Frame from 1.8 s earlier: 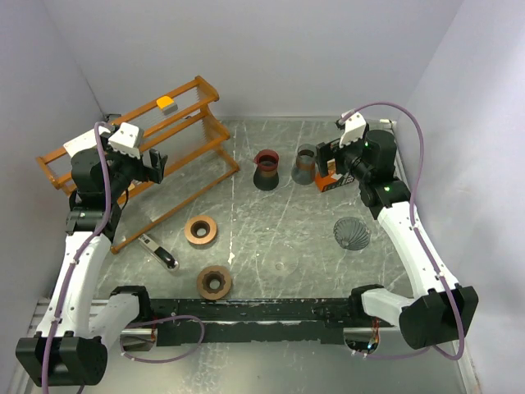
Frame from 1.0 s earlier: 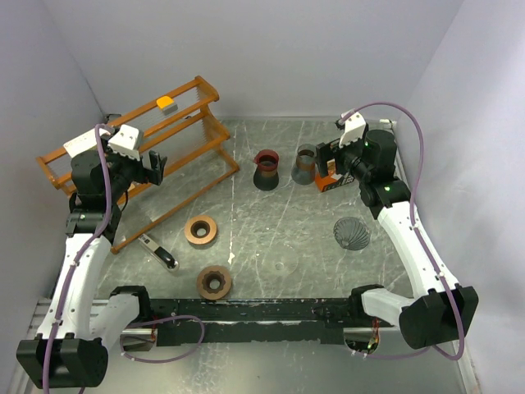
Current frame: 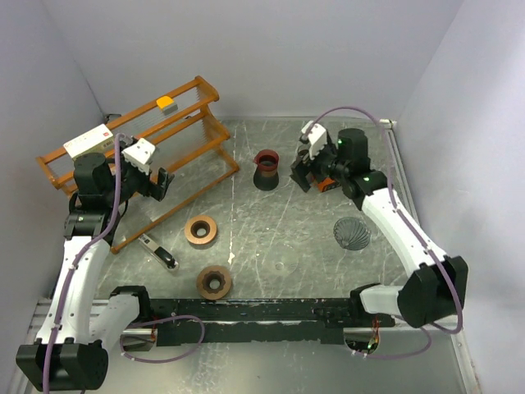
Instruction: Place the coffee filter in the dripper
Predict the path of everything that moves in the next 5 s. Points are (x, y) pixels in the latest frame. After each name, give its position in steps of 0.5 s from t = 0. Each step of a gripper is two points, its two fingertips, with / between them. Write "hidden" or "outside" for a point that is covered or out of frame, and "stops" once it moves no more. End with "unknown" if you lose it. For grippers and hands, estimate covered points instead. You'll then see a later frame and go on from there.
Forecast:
red-rimmed dark carafe: (266, 170) (266, 170) (265, 181) (264, 191) (261, 203) (254, 212) stops
light wooden holder ring: (200, 230) (200, 230) (200, 230) (200, 230) (200, 230) (200, 230) (200, 230) (200, 230) (200, 230) hidden (240, 185)
robot's left gripper: (147, 157)/(172, 175) (154, 165)/(177, 183) (155, 166)/(178, 184) (156, 167)/(178, 186) (159, 176)/(178, 197) (164, 183)/(182, 205) (181, 199)/(192, 224) (197, 225)/(200, 248) (200, 232)/(201, 251) (201, 224)/(202, 233) (229, 194)/(228, 204)
robot's right gripper: (291, 175)/(311, 153) (265, 176)/(276, 156) (261, 175)/(269, 160) (264, 177)/(264, 176) (257, 206)/(257, 204) (248, 217)/(248, 212) (248, 215)/(251, 201) (294, 188)/(301, 177) (304, 187)/(311, 176) (308, 185)/(315, 175) (313, 186)/(321, 176)

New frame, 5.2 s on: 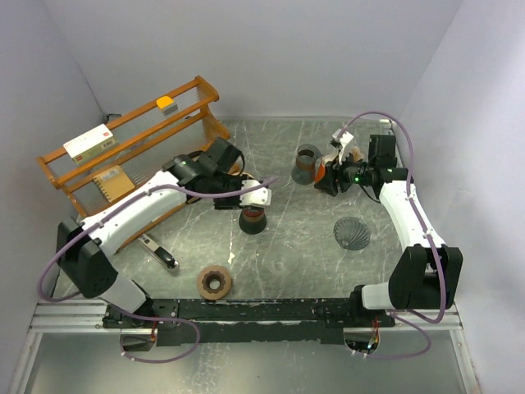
light wooden holder ring: (240, 185) (250, 198) hidden hidden hidden (253, 200) stops
clear glass dripper: (280, 259) (280, 259) (280, 259) (280, 259) (280, 259) (280, 259) (280, 259) (280, 259) (280, 259) (280, 259) (272, 242)
robot's left gripper: (241, 198)/(239, 208) (253, 209)/(250, 219) (251, 209)/(248, 219) (253, 207)/(249, 222) (255, 204)/(252, 220) (258, 204)/(255, 219) (259, 202)/(256, 219) (247, 173)/(247, 202) (198, 151)/(208, 180) (199, 160)/(207, 189) (204, 169)/(208, 198)
robot's right gripper: (315, 185)/(324, 176) (315, 187)/(327, 175) (314, 187)/(328, 173) (314, 187)/(329, 173) (314, 187)/(329, 173) (315, 187)/(329, 173) (314, 187)/(329, 172) (302, 212)/(313, 193) (284, 262)/(285, 242) (284, 253)/(285, 246) (280, 243)/(280, 241)

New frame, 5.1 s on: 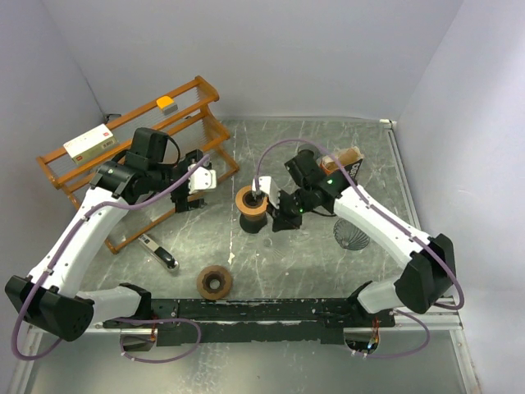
clear glass dripper: (270, 237) (257, 207) (254, 195) (255, 192) stops
robot's left gripper: (205, 173)/(206, 203) (207, 174)/(205, 205) (208, 176)/(206, 205) (219, 184)/(215, 211) (245, 193)/(236, 217) (249, 200)/(244, 212) (249, 202)/(246, 207) (250, 202)/(248, 205) (253, 198)/(251, 202) (255, 202)/(254, 204) (254, 203)/(254, 204)
robot's right gripper: (273, 230)/(273, 228) (258, 194)/(259, 193) (259, 184)/(260, 183) (261, 185)/(262, 184) (260, 185)/(261, 184) (260, 185)/(261, 184) (260, 185)/(261, 183) (261, 184)/(264, 180) (261, 177)/(264, 172) (262, 180)/(266, 175) (262, 179)/(264, 177)

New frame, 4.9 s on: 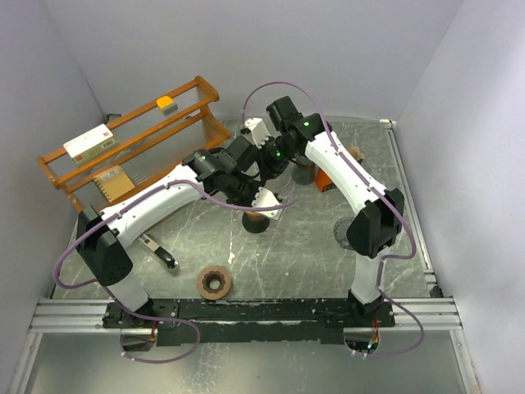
robot's left gripper: (255, 202)/(254, 203) (254, 204)/(253, 204) (254, 204)/(253, 205) (254, 205)/(253, 205) (253, 204)/(253, 205) (253, 205)/(253, 205) (253, 205)/(253, 206) (253, 207)/(252, 208) (254, 206)/(253, 209) (256, 201)/(251, 213) (253, 198)/(246, 216)

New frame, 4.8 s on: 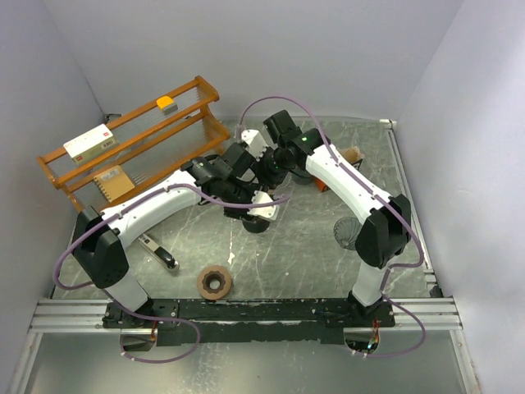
robot's left gripper: (253, 201)/(247, 217) (252, 190)/(245, 211) (230, 159)/(231, 185) (200, 144)/(213, 171) (196, 150)/(210, 176) (197, 152)/(210, 178) (206, 160)/(214, 186) (235, 180)/(232, 208) (245, 192)/(237, 214) (249, 197)/(245, 207) (249, 200)/(248, 203)
robot's right gripper: (262, 188)/(265, 183) (262, 183)/(267, 176) (280, 160)/(288, 151) (339, 147)/(348, 144) (339, 153)/(349, 151) (339, 154)/(349, 153) (337, 154)/(349, 152) (288, 159)/(298, 150) (259, 183)/(266, 173) (262, 185)/(266, 180) (263, 186)/(266, 183)

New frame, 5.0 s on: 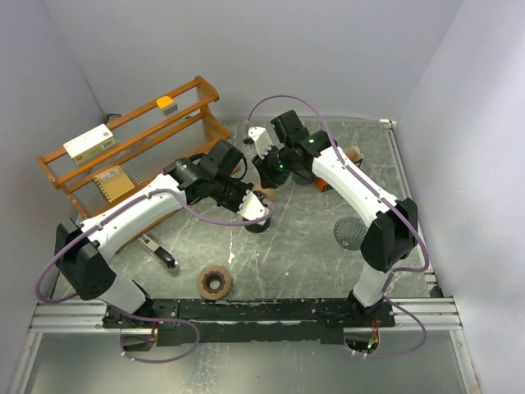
robot's left gripper: (249, 200)/(248, 203) (250, 203)/(249, 204) (252, 204)/(252, 205) (253, 204)/(252, 205) (253, 203)/(253, 204) (252, 202)/(252, 203) (253, 194)/(250, 201) (254, 183)/(249, 197) (242, 161)/(240, 186) (238, 152)/(244, 176) (230, 154)/(243, 175)
robot's right gripper: (263, 186)/(266, 183) (263, 186)/(265, 183) (262, 185)/(264, 182) (263, 185)/(265, 182) (263, 185)/(264, 182) (262, 184)/(264, 181) (264, 189)/(267, 183) (263, 179)/(269, 169) (274, 169)/(282, 160) (293, 166)/(301, 158) (313, 156)/(324, 150)

